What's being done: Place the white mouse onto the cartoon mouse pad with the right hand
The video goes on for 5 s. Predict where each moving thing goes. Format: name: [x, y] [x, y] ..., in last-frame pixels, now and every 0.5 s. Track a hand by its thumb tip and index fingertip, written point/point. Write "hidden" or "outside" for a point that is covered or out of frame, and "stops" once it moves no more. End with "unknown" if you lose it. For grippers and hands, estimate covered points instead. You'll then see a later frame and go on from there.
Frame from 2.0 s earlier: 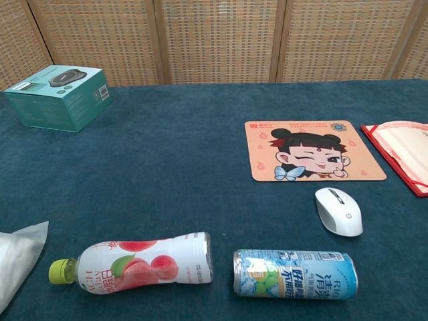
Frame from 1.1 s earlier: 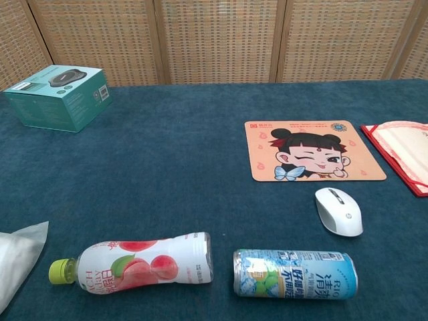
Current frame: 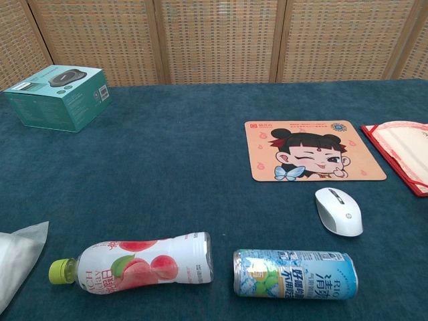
white computer mouse: [339, 212] [339, 212] [339, 212] [339, 212] [339, 212] [339, 212] [335, 209] [332, 206] [330, 204] [336, 204] [336, 203]
right robot hand: outside [427, 217]/[395, 136] [396, 208]/[370, 126] [376, 212]/[354, 132] [371, 223]/[347, 144] [364, 228]/[339, 149] [352, 228]/[328, 151] [343, 227]/[320, 150] [329, 225]/[306, 150] [317, 223]/[295, 150] [313, 216]/[291, 142]

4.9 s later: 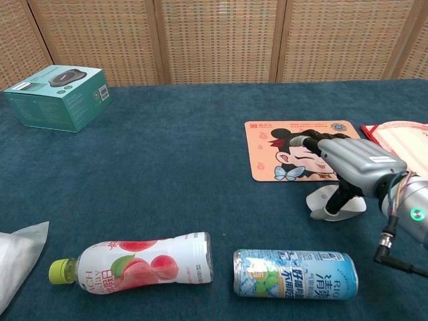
white computer mouse: [336, 203] [336, 203] [336, 203] [336, 203] [336, 203] [336, 203] [336, 206] [336, 204] [332, 188] [327, 172] [320, 159]
right robot hand: [312, 215]/[291, 142] [317, 217]/[291, 142] [335, 221]/[305, 163] [342, 222]/[313, 175] [346, 219]/[321, 179] [350, 221]/[328, 184] [345, 223]/[327, 188] [346, 221]/[326, 186] [343, 204]/[323, 171] [339, 187]/[315, 158] [333, 170]/[308, 147]

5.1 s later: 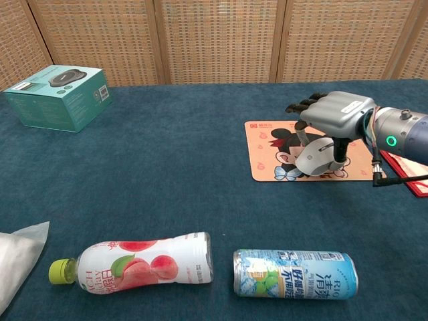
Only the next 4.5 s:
white computer mouse: [318, 156] [309, 143] [299, 145] [293, 147] [293, 152] stops
right robot hand: [332, 167]/[306, 144] [323, 153]/[298, 134] [316, 152]/[287, 136] [310, 152]/[276, 135] [311, 151]/[252, 120] [334, 136]/[277, 97] [398, 144]/[355, 80] outside outside outside

